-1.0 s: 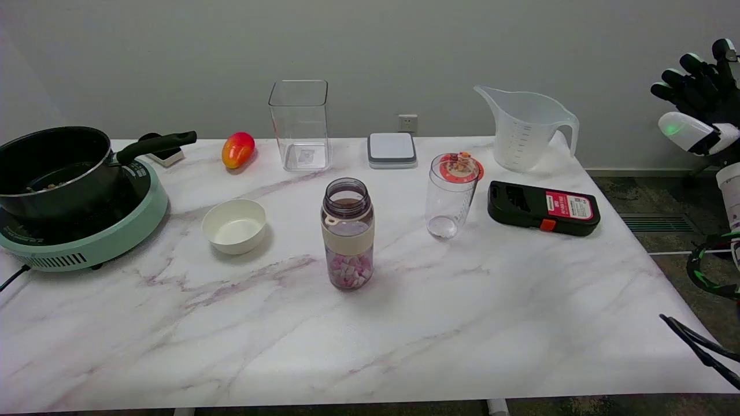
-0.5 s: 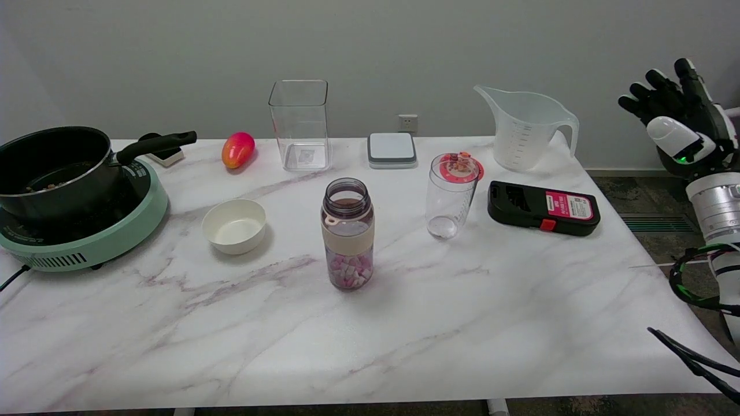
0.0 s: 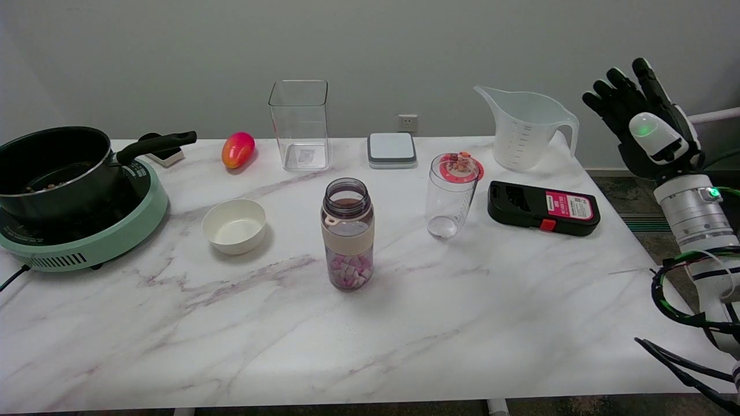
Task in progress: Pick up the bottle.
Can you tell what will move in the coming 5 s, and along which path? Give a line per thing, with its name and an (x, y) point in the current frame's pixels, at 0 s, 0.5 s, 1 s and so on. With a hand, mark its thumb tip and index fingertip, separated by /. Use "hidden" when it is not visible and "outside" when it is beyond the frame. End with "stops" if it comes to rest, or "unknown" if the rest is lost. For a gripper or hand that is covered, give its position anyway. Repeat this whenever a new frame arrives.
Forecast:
black and white robot hand: (635, 122)/(639, 62) (541, 114)/(556, 35) (471, 143)/(482, 45) (405, 181)/(410, 64) (340, 219)/(339, 83) (330, 234)/(327, 102) (332, 243)/(329, 121) (335, 252)/(330, 139) (336, 258)/(329, 151) (332, 263)/(327, 160) (335, 263)/(330, 161)

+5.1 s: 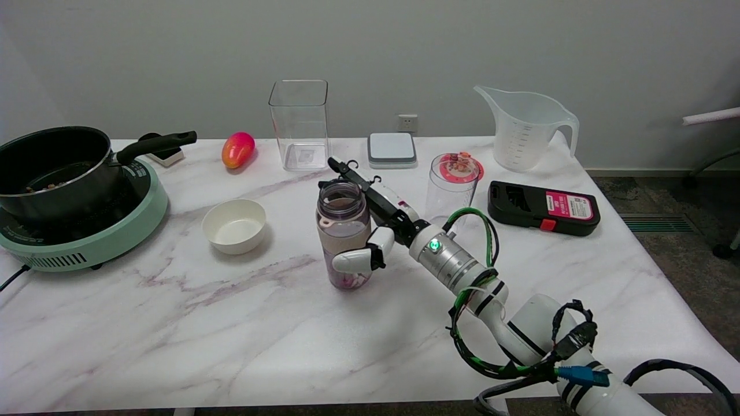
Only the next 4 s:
clear pink bottle with beige band: (345, 236) (348, 236) (348, 236) (348, 236) (348, 236) (348, 236) (350, 232) (347, 192) (341, 127)
black and white robot hand: (335, 263)/(331, 162) (342, 262)/(339, 161) (349, 262)/(346, 164) (351, 263)/(347, 167) (348, 265)/(343, 168) (331, 259)/(330, 179) (330, 252)/(329, 197) (324, 212)/(324, 165) (314, 149)/(316, 99)

